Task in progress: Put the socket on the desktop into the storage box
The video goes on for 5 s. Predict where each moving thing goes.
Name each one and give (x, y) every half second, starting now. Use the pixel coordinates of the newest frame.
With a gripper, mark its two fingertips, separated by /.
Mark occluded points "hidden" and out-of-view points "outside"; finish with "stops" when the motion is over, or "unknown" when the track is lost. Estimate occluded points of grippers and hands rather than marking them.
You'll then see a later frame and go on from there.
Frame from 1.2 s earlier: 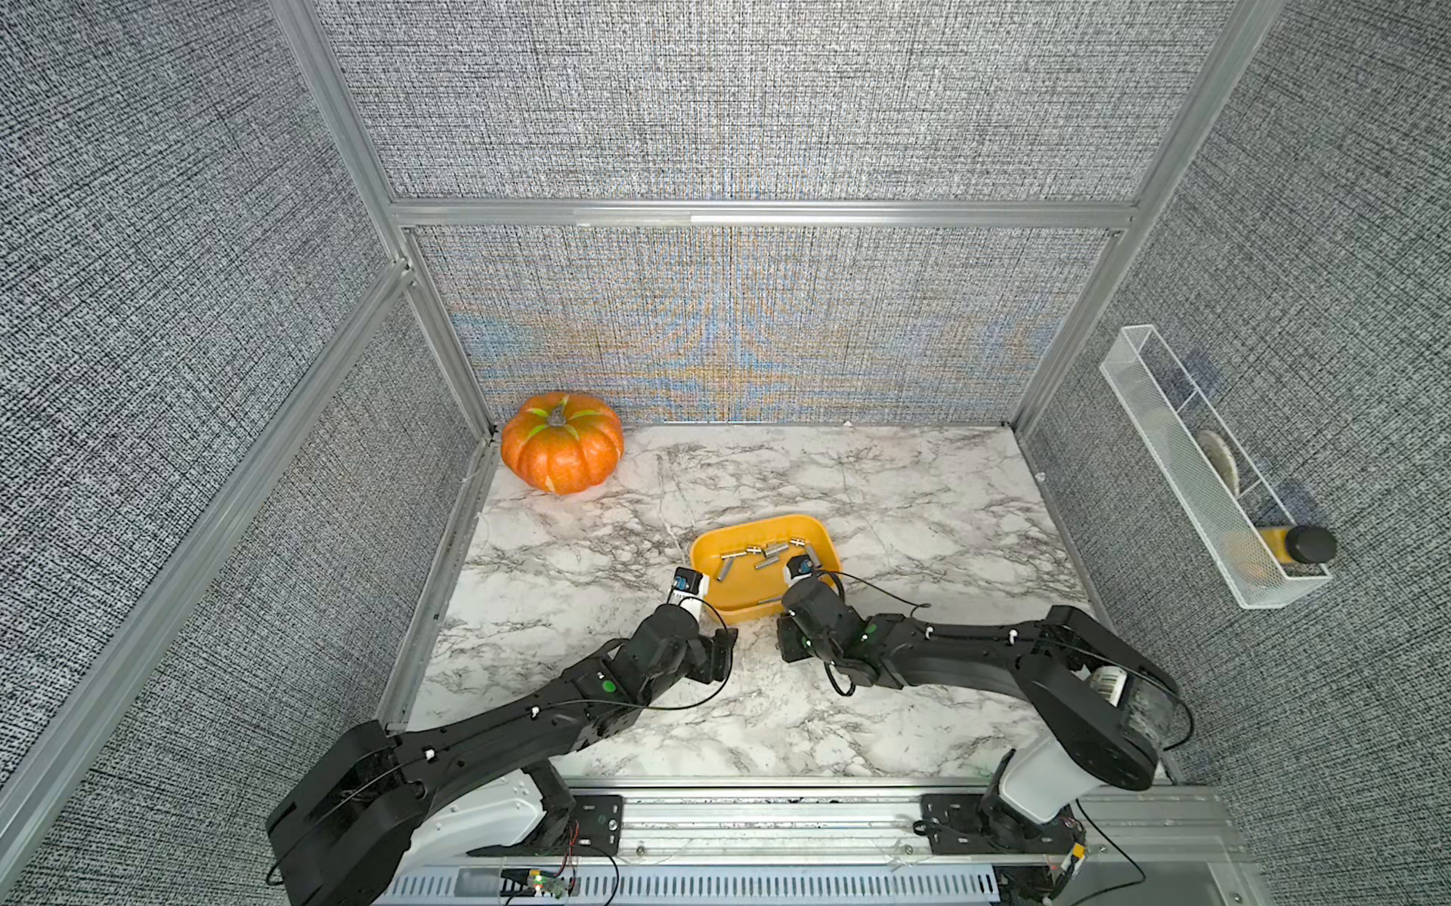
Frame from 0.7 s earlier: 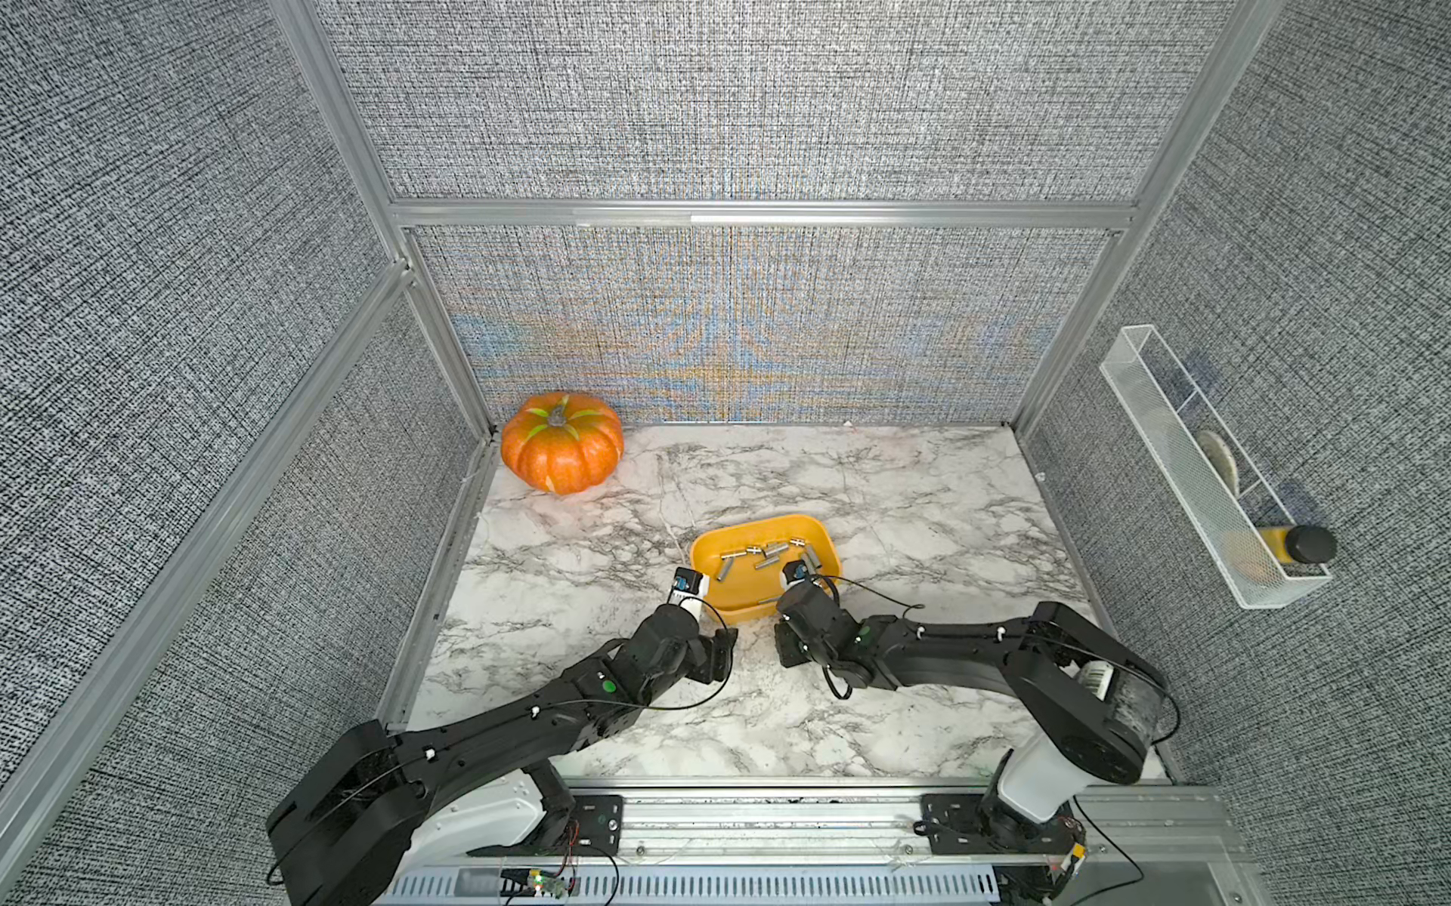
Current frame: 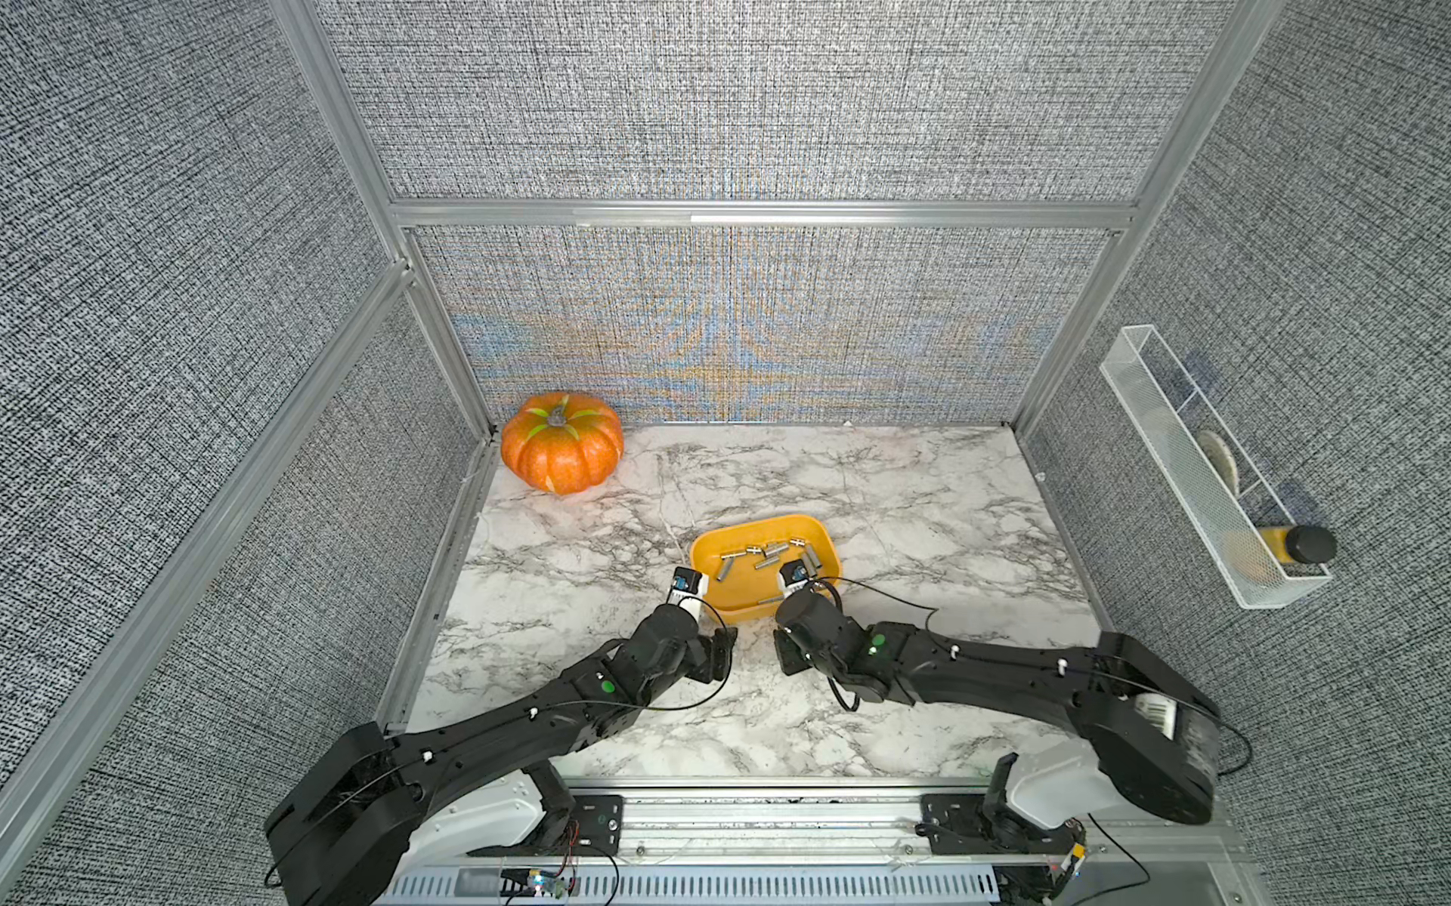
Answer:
robot's left gripper: (693, 620)/(736, 632) (693, 619)/(736, 631) (692, 619)/(735, 631) (692, 619)/(735, 631) (692, 619)/(735, 631) (690, 619)/(733, 631) (690, 619)/(733, 631) (690, 619)/(733, 631) (679, 614)/(724, 624) (669, 609)/(716, 618) (640, 603)/(698, 606)
robot's right gripper: (782, 628)/(791, 625) (778, 564)/(787, 562) (760, 566)/(774, 562) (771, 618)/(799, 609) (771, 660)/(814, 649) (773, 648)/(811, 639) (777, 641)/(801, 635) (779, 646)/(804, 640) (794, 601)/(822, 596) (761, 553)/(785, 548) (757, 556)/(792, 549)

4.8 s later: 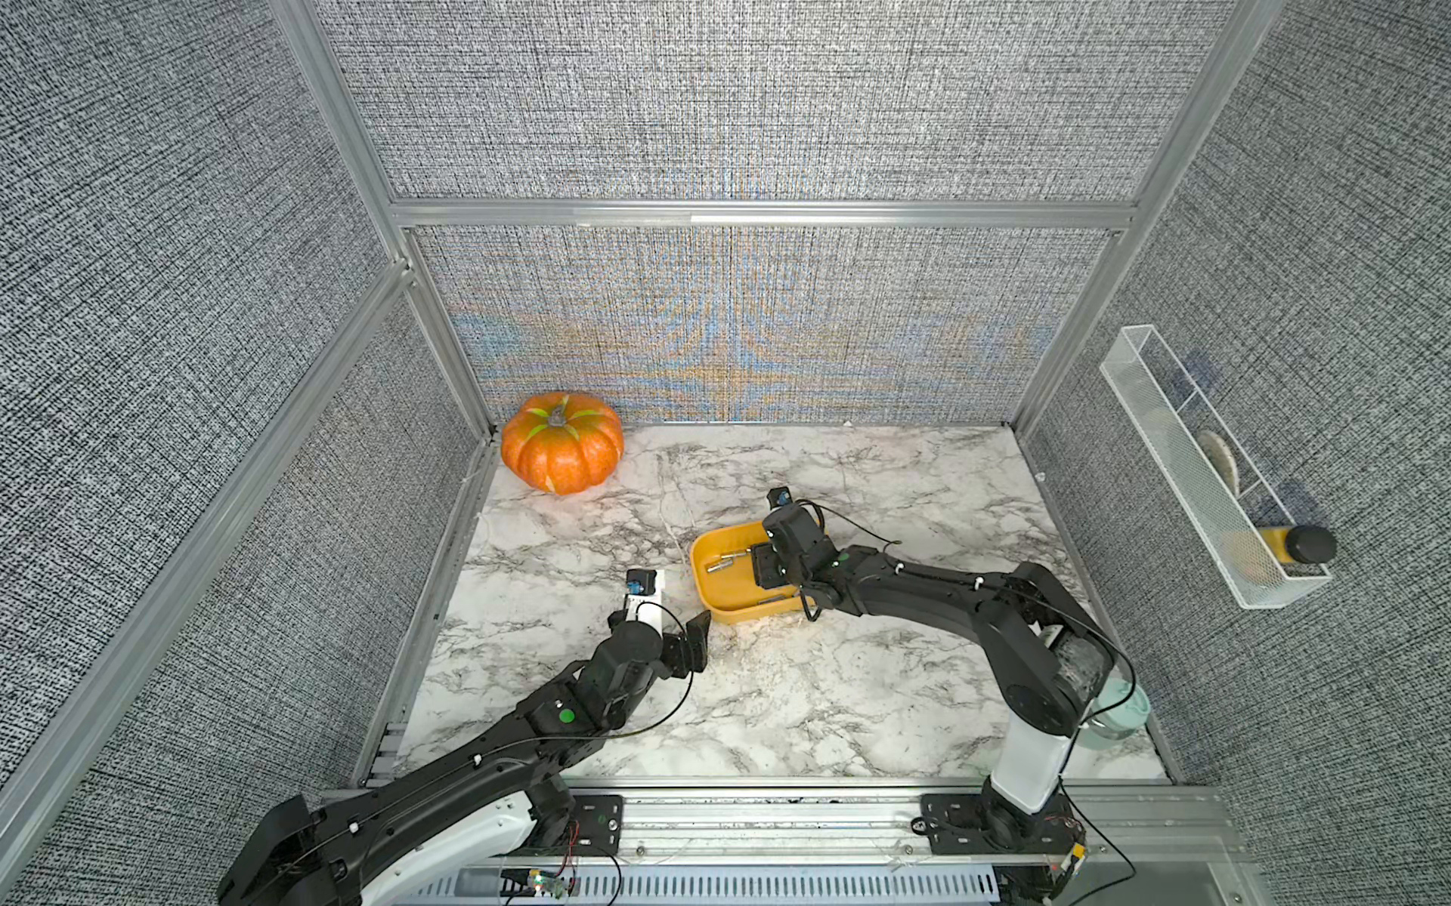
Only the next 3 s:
robot's left gripper: (655, 607)/(708, 614) (627, 586)/(686, 585) (548, 558)/(614, 539) (519, 550)/(581, 531) (505, 554)/(565, 536) (510, 551)/(569, 539) (515, 546)/(574, 536)
robot's right gripper: (754, 554)/(787, 548) (783, 553)/(823, 546) (869, 543)/(933, 546) (941, 561)/(1003, 571) (933, 550)/(993, 556) stops

